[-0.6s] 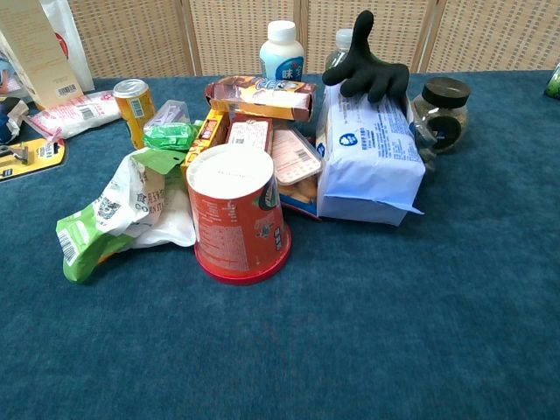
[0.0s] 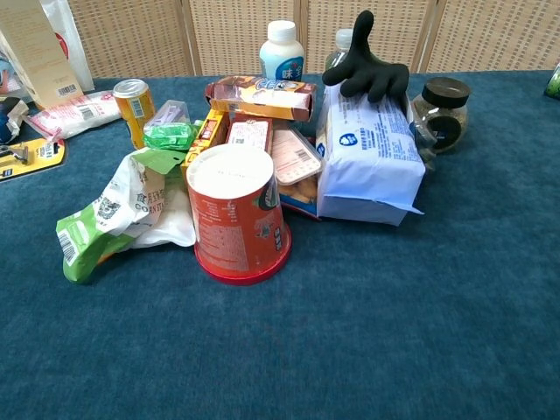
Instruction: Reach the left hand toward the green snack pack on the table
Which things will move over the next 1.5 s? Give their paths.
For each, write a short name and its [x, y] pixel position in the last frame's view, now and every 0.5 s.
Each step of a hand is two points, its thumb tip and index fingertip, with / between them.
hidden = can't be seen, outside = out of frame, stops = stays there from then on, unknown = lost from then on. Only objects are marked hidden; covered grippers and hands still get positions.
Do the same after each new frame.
left robot hand: outside [77, 225]/[121, 129] [130, 231]/[158, 146] [137, 222]/[156, 155]

